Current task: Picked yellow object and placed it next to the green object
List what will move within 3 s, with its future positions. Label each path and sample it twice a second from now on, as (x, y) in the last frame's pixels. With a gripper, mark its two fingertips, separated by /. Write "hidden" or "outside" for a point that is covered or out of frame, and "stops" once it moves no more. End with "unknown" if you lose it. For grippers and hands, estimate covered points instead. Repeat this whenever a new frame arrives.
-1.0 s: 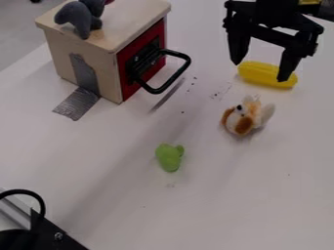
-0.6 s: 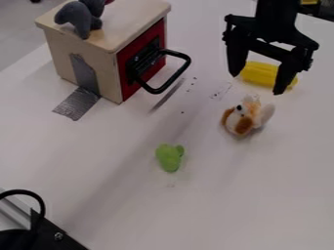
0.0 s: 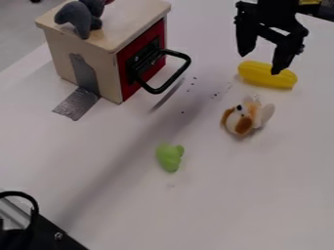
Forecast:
yellow toy corn cob: (268, 75) (268, 75) (265, 68) (261, 69) (235, 80) (175, 105) (114, 130)
black robot gripper: (243, 56)/(275, 74) (252, 54)/(270, 71) (263, 63)/(272, 80) (258, 66)/(270, 83) (231, 78)/(246, 94) (168, 103)/(192, 117) (106, 127)/(137, 140)

